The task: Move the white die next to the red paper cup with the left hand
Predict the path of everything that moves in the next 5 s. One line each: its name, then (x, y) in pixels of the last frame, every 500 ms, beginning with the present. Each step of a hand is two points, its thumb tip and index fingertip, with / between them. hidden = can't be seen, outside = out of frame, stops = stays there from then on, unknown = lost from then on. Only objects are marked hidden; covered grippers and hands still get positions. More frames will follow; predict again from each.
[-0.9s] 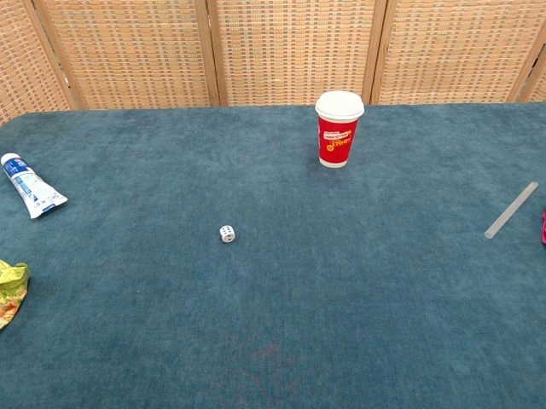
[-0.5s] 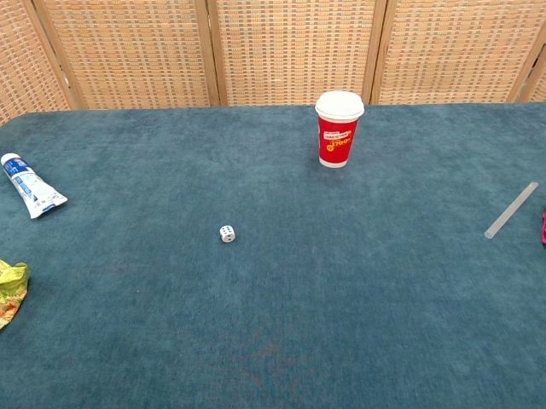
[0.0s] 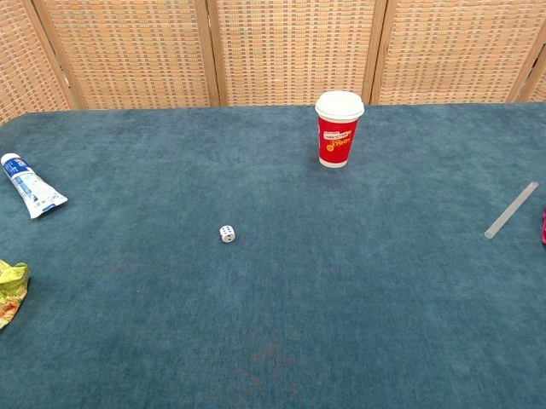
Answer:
white die: (227, 233) (227, 233) (227, 233) (227, 233) (227, 233) (227, 233) (227, 233) (227, 219) (229, 164) (252, 158) (255, 173)
left robot hand: outside (0, 158)/(57, 91) (128, 188)/(155, 167) (178, 210)/(208, 190) (200, 230)/(226, 213) (215, 236)/(239, 220) (218, 241)/(236, 228) (222, 228)/(234, 215) (225, 170)/(237, 159) (215, 140)/(249, 105) (168, 136)/(216, 61)

